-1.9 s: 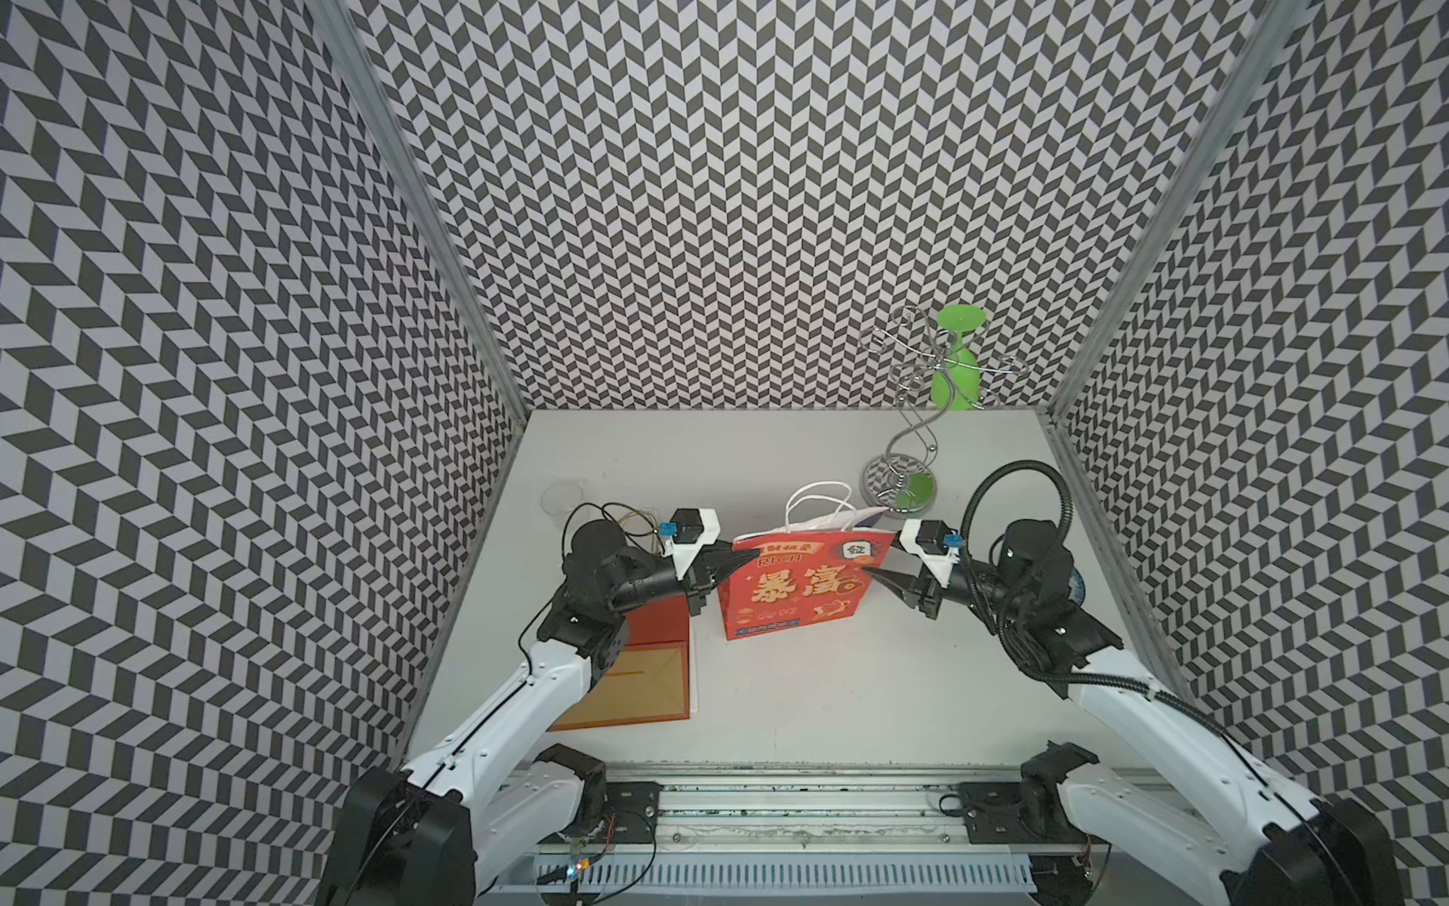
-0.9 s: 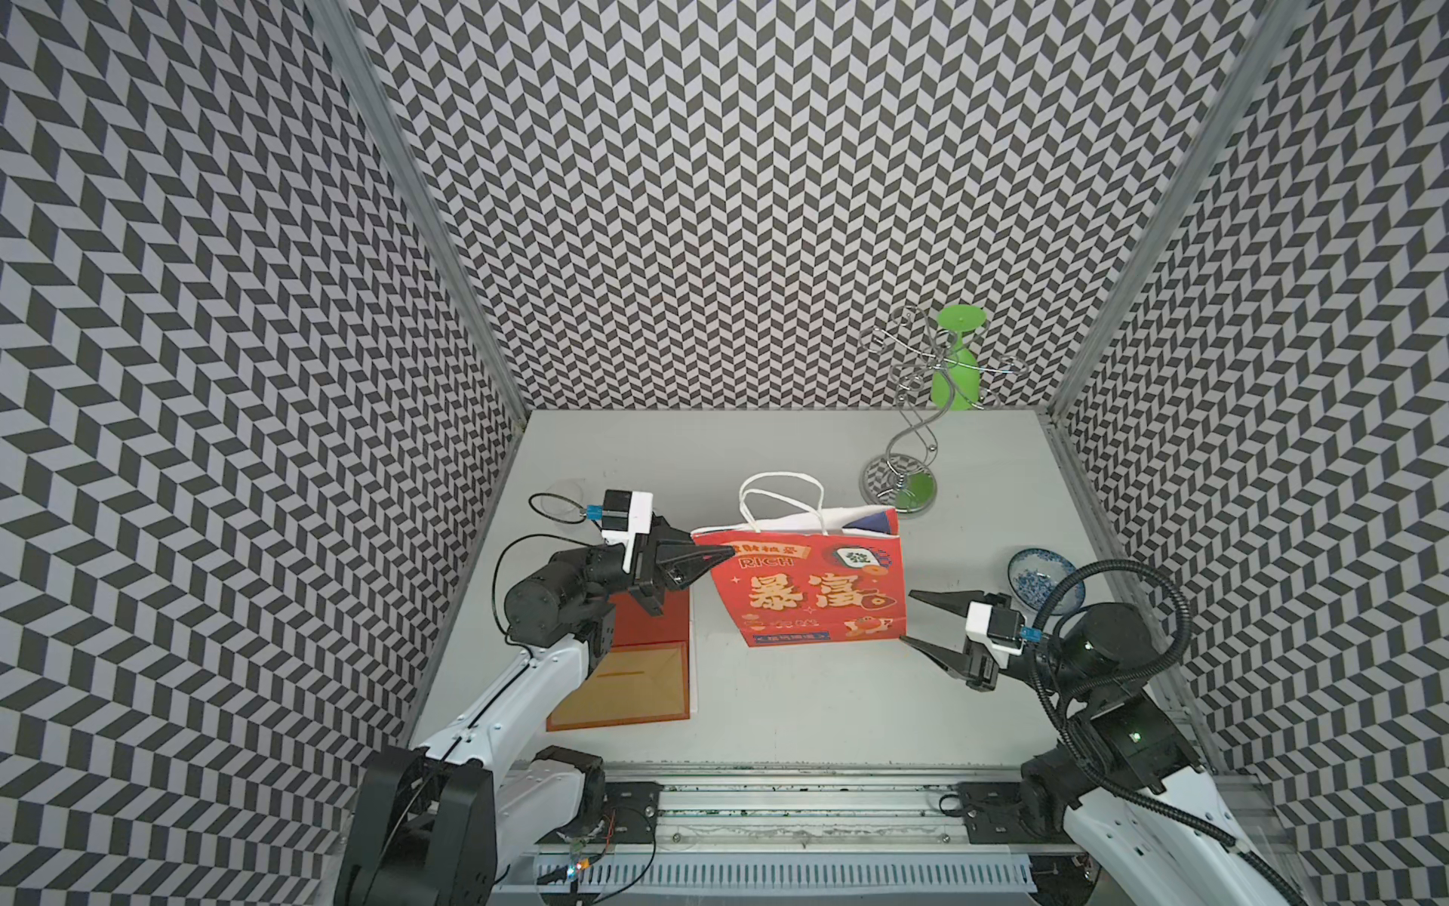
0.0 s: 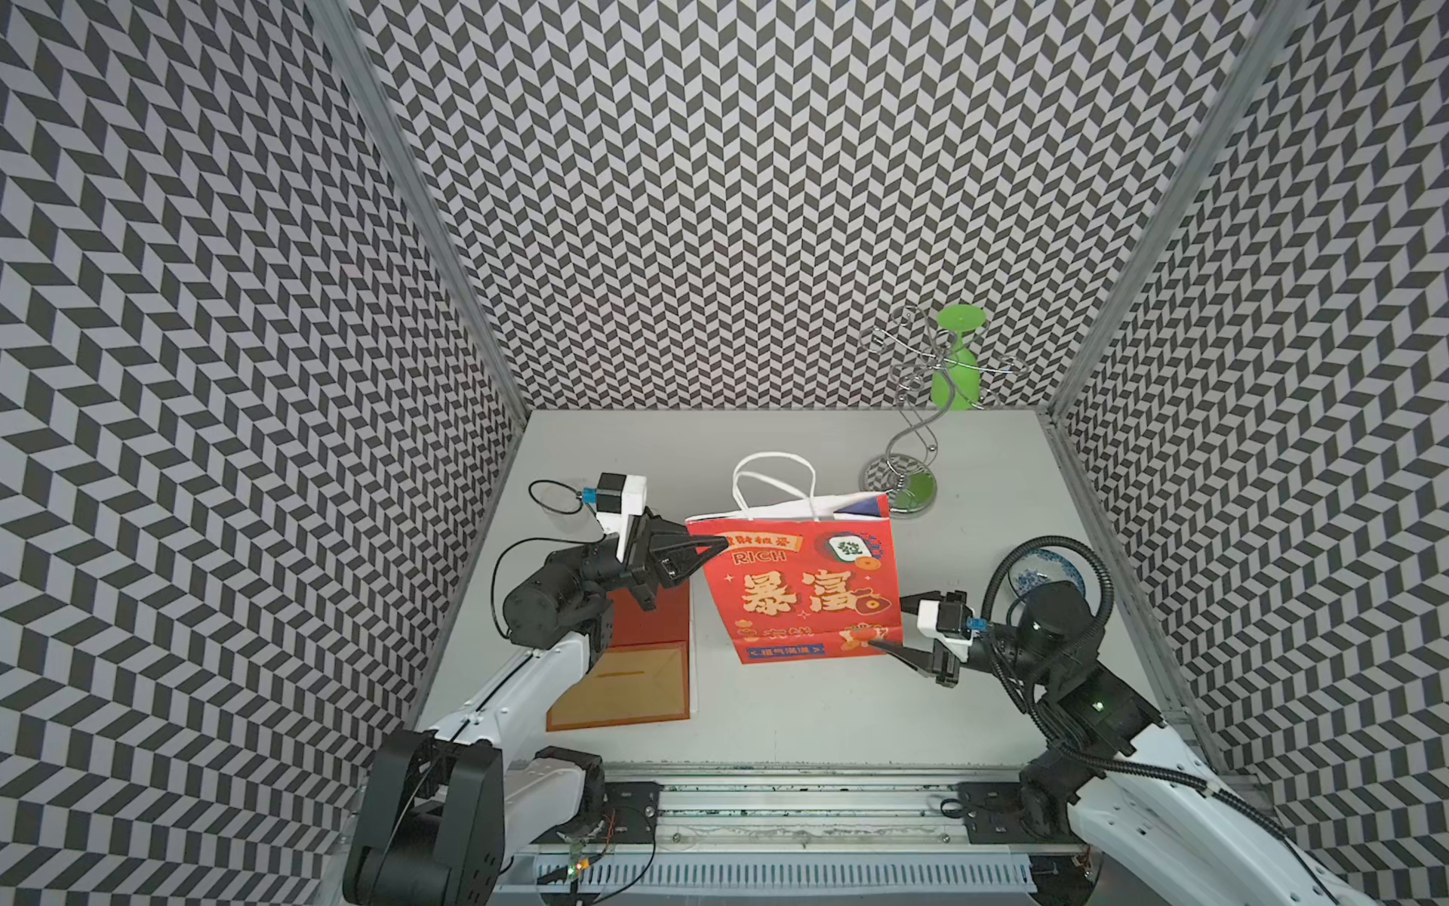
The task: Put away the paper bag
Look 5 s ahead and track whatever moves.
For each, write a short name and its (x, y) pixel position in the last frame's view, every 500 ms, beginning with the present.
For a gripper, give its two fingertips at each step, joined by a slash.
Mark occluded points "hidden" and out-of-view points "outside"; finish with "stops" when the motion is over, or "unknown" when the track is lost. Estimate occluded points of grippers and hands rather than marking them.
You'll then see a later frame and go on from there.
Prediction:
red paper bag with white handles: (804, 578) (799, 602) (808, 609) (807, 606) (806, 611) (806, 617) (806, 609) (808, 609) (811, 609) (812, 602) (813, 597)
left gripper: (731, 544)/(729, 539) (731, 578)/(729, 573) (747, 587)/(745, 582) (753, 599)/(749, 569) (758, 596)/(754, 567) (761, 584)/(757, 572) (761, 596)/(753, 565) (761, 607)/(752, 566) (758, 614)/(754, 596) (760, 627)/(752, 598) (761, 628)/(753, 609)
right gripper: (869, 643)/(878, 598) (881, 598)/(910, 523) (854, 609)/(858, 550) (851, 594)/(854, 567) (846, 590)/(849, 575) (843, 595)/(848, 571) (846, 588)/(851, 573) (849, 582)/(856, 571) (854, 573)/(858, 566) (857, 562)/(860, 557) (860, 554)/(862, 549)

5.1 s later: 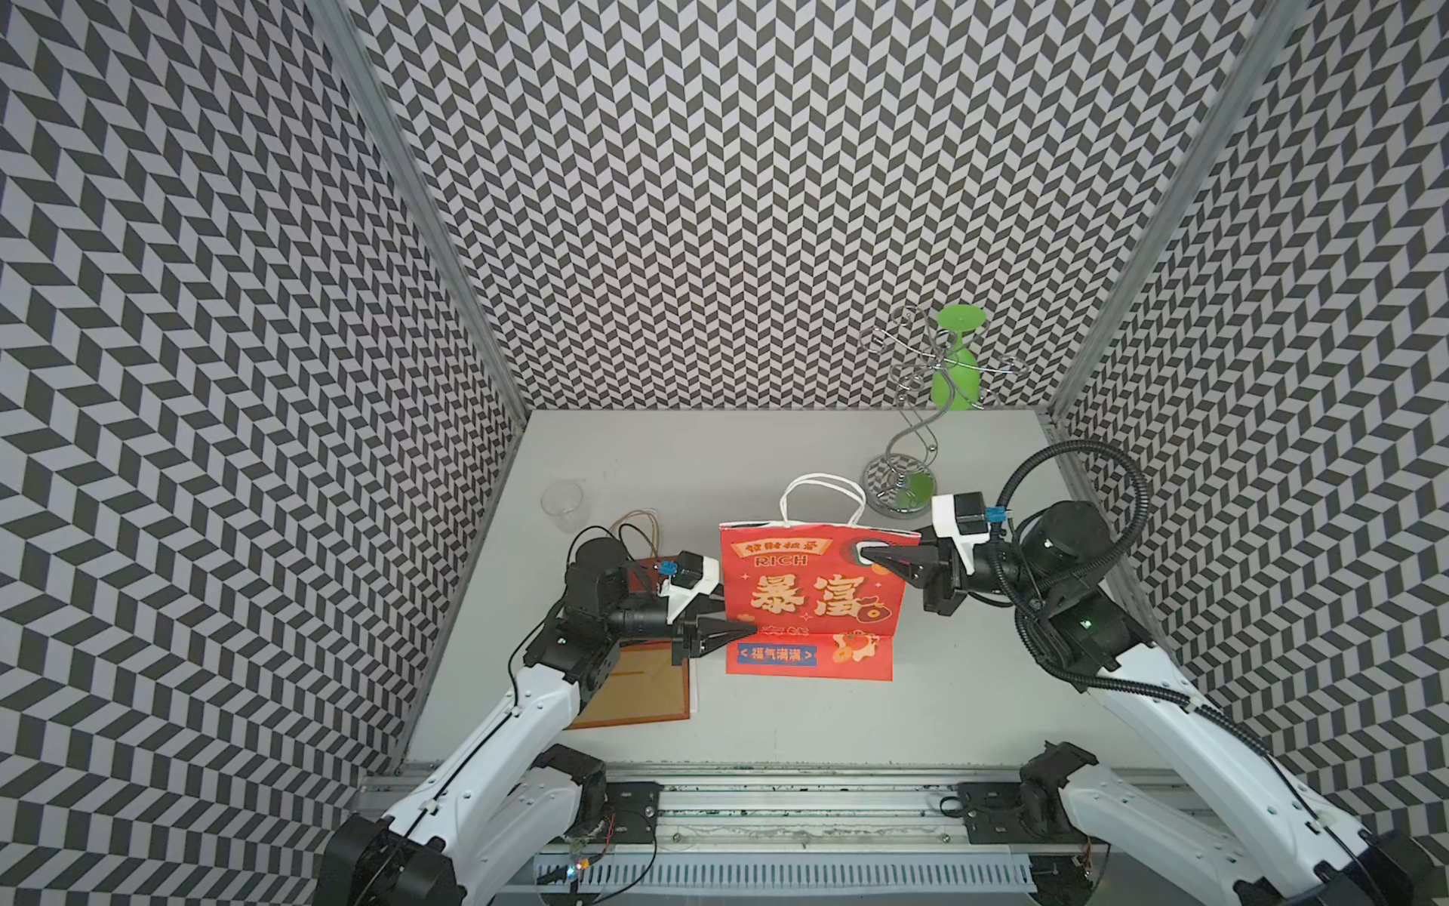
red paper bag with white handles: (813, 596) (815, 591) (813, 600) (813, 593) (813, 587) (808, 582) (808, 582) (808, 579) (804, 568) (801, 560) (807, 572)
left gripper: (761, 627)/(754, 612) (758, 632)/(756, 625) (763, 573)/(756, 539) (762, 563)/(757, 544) (761, 553)/(758, 548) (754, 548)/(752, 544) stops
right gripper: (860, 553)/(863, 548) (860, 548)/(863, 544) (856, 564)/(858, 559) (857, 578)/(860, 572) (858, 591)/(863, 584) (858, 602)/(865, 593) (860, 600)/(867, 593) (862, 599)/(869, 592) (887, 602)/(909, 559) (894, 626)/(919, 559) (886, 644)/(901, 577)

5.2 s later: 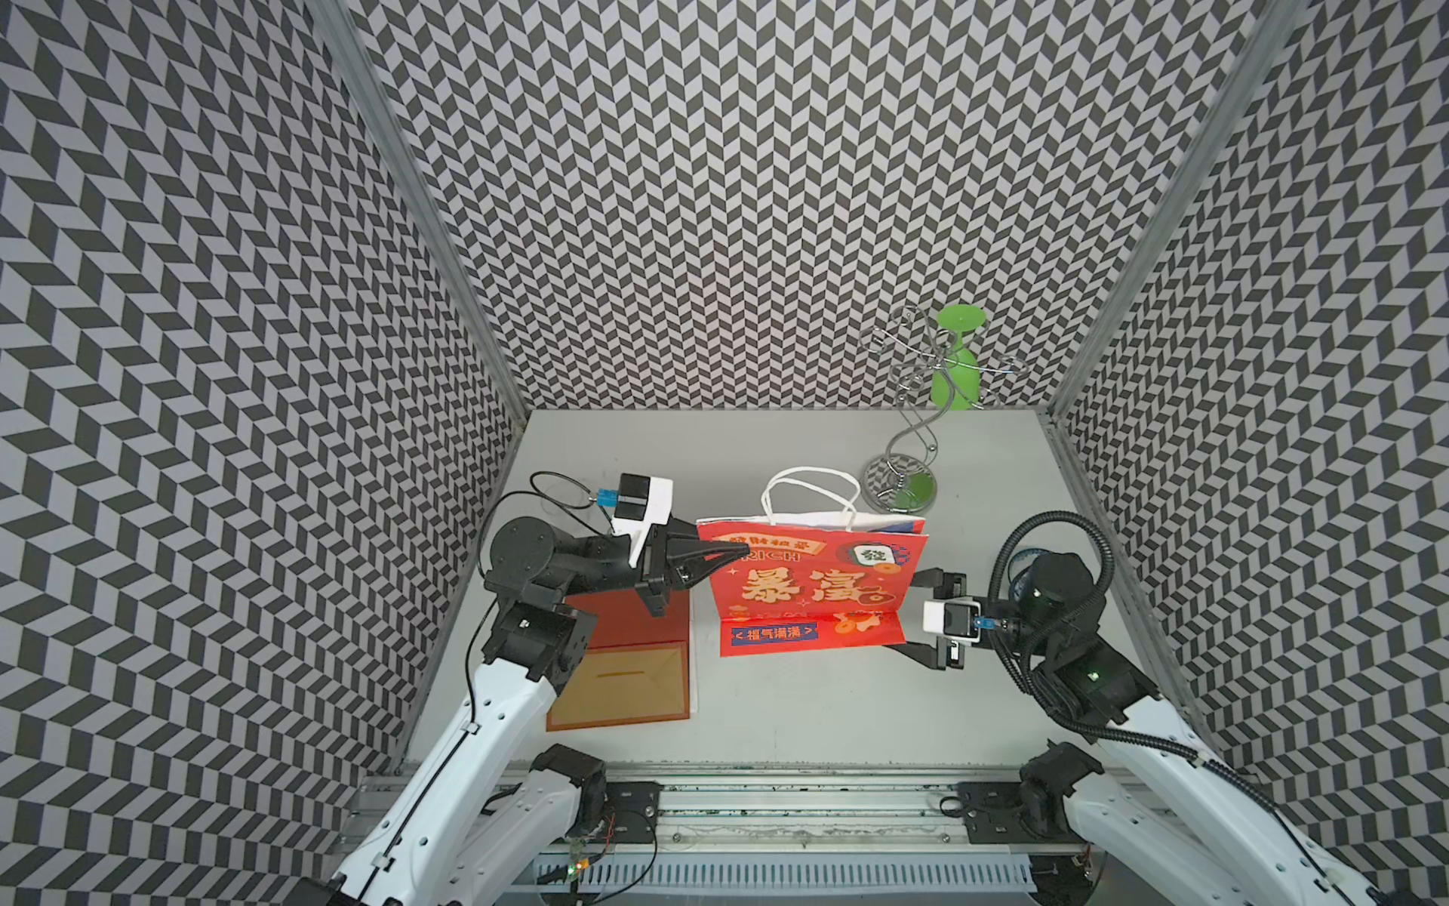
red paper bag with white handles: (811, 580) (816, 570) (831, 549) (858, 511) (820, 539) (812, 547) (811, 542) (811, 550) (812, 560) (813, 565) (811, 573)
left gripper: (752, 550)/(749, 546) (752, 558)/(744, 537) (746, 590)/(715, 506) (752, 601)/(725, 535) (754, 618)/(741, 575) (757, 597)/(754, 592) (758, 590)/(756, 586) (760, 592)/(757, 588) (761, 598)/(758, 595) stops
right gripper: (885, 646)/(897, 580) (861, 619)/(878, 600) (877, 590)/(887, 580) (883, 582)/(888, 578) (857, 606)/(863, 597) (852, 626)/(866, 604) (853, 622)/(859, 612) (855, 602)/(857, 598) (858, 591)/(860, 586) (861, 579)/(863, 574) (865, 563)/(868, 558)

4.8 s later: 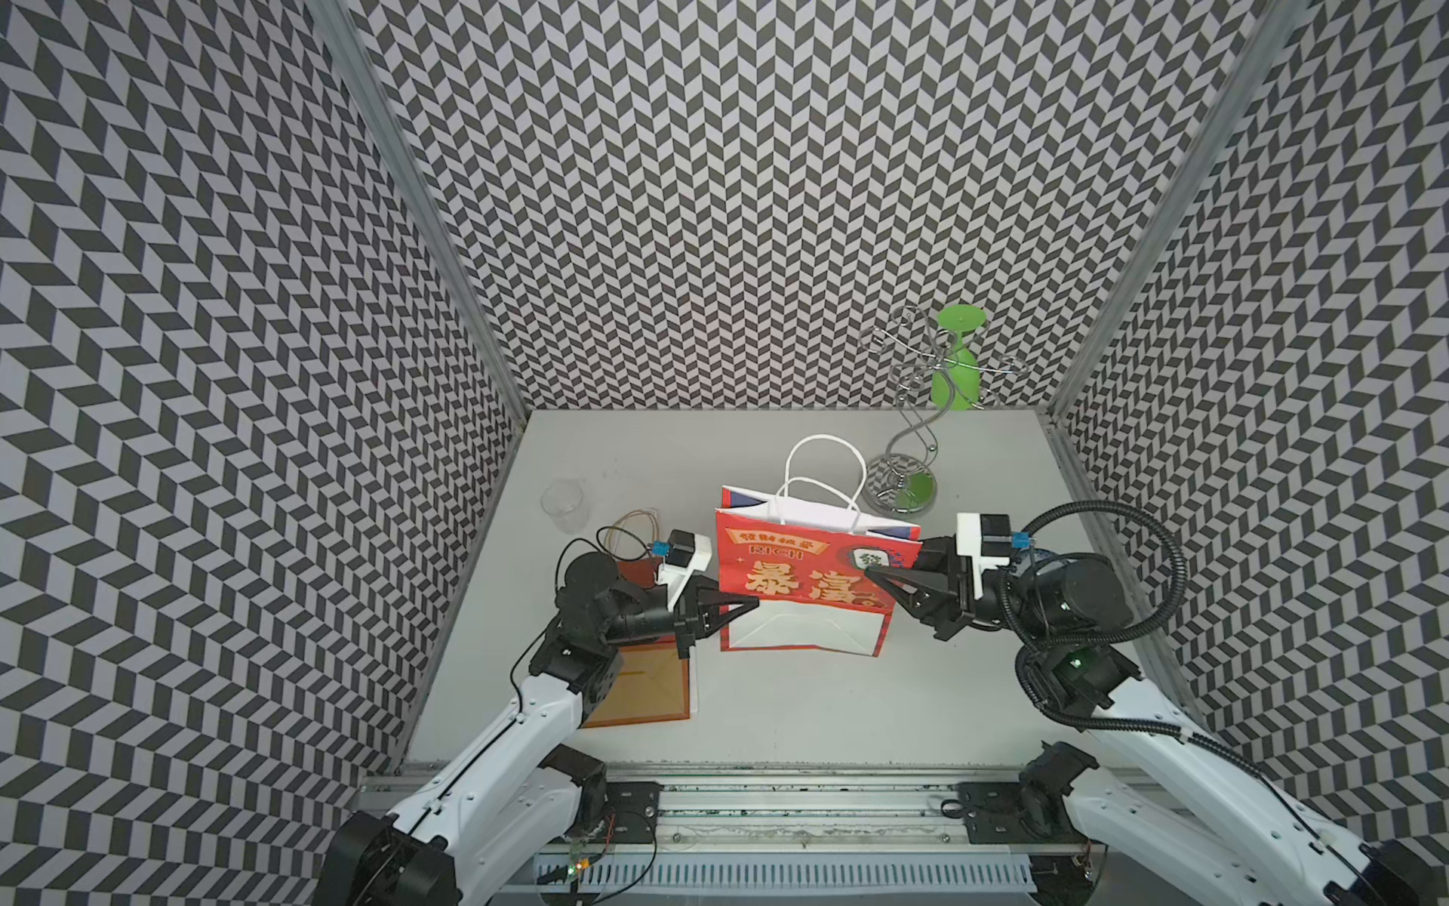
left gripper: (761, 602)/(758, 600) (761, 604)/(758, 602) (758, 605)/(756, 602) (758, 607)/(751, 599) (760, 611)/(746, 590) (755, 611)/(745, 593) (752, 603)/(749, 601) (752, 594)/(749, 592) (753, 581)/(751, 578) (754, 568)/(752, 565) (754, 556)/(751, 553)
right gripper: (863, 571)/(865, 566) (869, 549)/(873, 540) (868, 592)/(888, 551) (864, 619)/(886, 575) (859, 616)/(863, 607) (856, 609)/(858, 605) stops

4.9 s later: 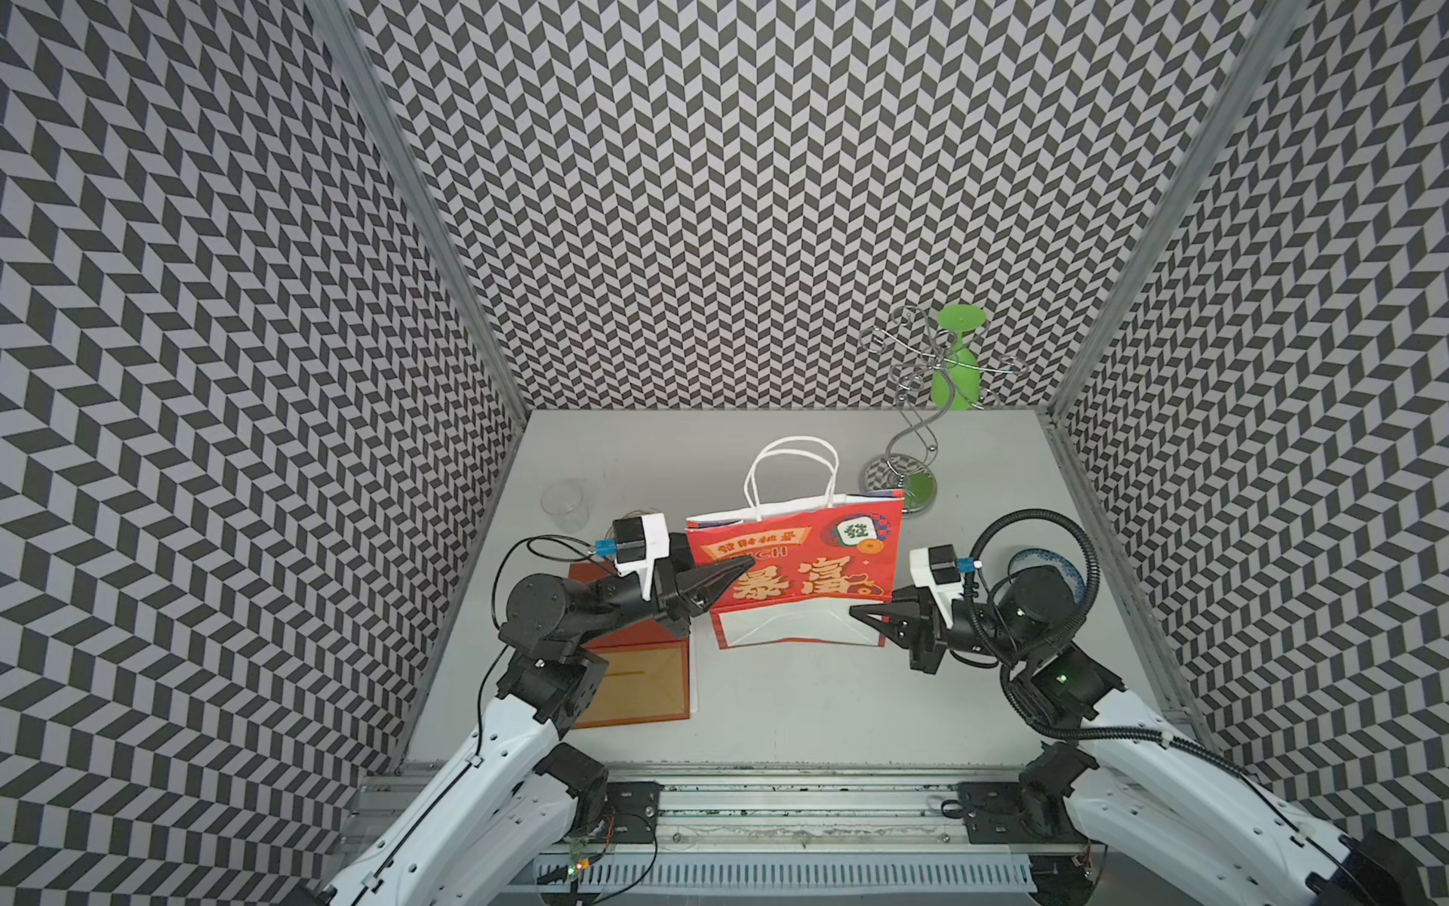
red paper bag with white handles: (799, 569) (801, 571) (799, 571) (797, 564) (813, 550) (810, 550) (808, 539) (808, 537) (808, 546) (808, 550) (809, 562)
left gripper: (754, 559)/(752, 557) (753, 547)/(750, 543) (754, 548)/(740, 516) (761, 569)/(736, 496) (768, 602)/(743, 557) (763, 594)/(761, 592) (765, 584)/(763, 582) (765, 584)/(763, 582) (765, 589)/(763, 587) stops

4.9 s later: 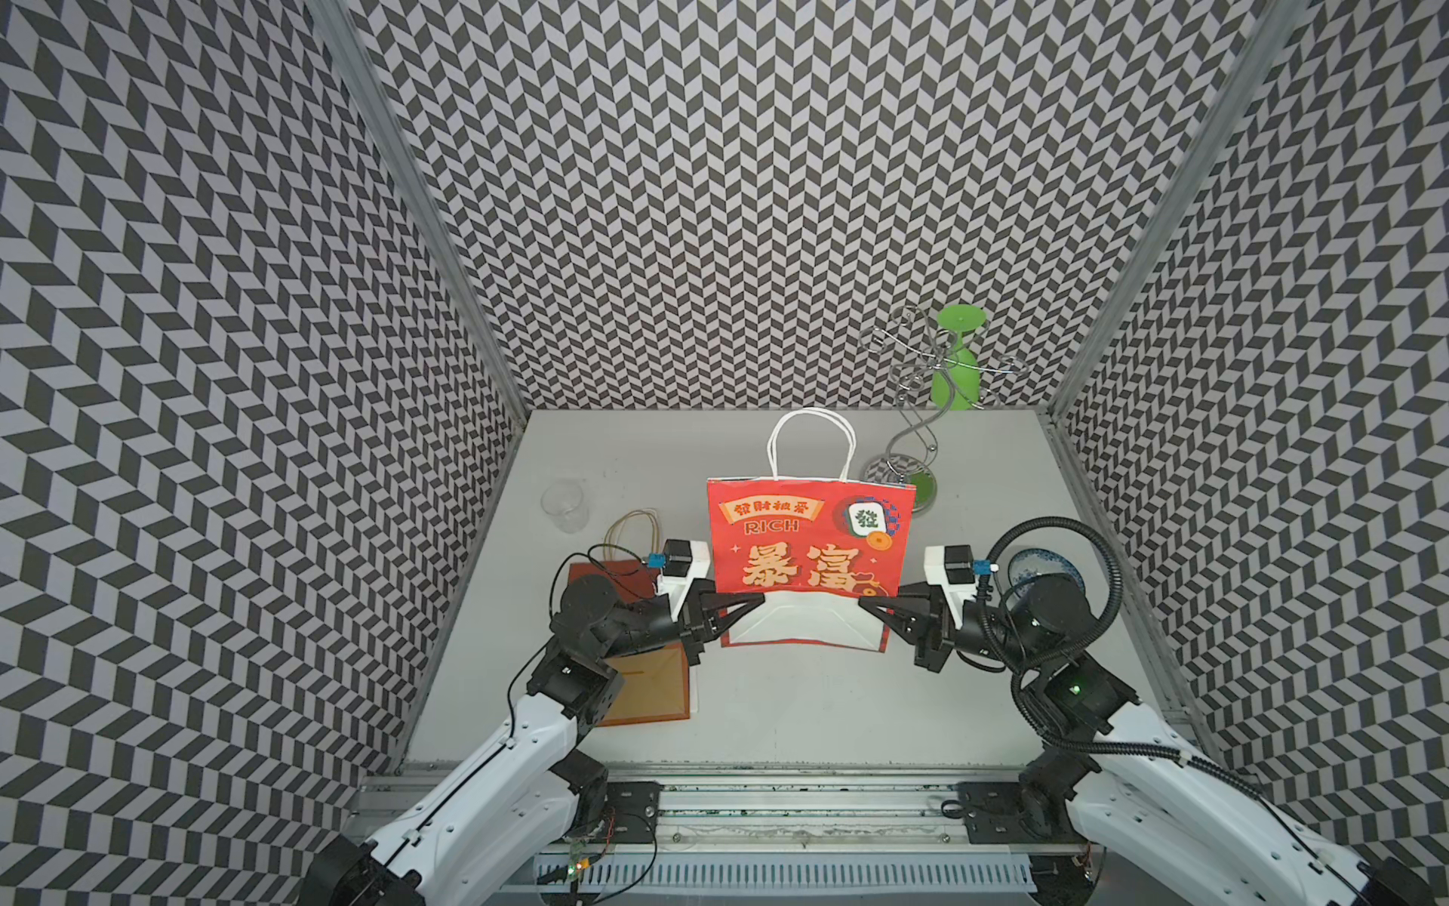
red paper bag with white handles: (808, 559) (813, 571) (815, 578) (814, 586) (813, 592) (811, 574) (810, 556) (809, 542) (813, 546) stops
right gripper: (856, 600)/(858, 598) (860, 591)/(863, 589) (865, 589)/(867, 587) (869, 580)/(871, 577) (872, 576)/(879, 565) (868, 589)/(881, 569) (864, 602)/(881, 574) (861, 611)/(880, 579) (865, 607)/(878, 586) (869, 603)/(877, 592) (867, 608)/(872, 601)

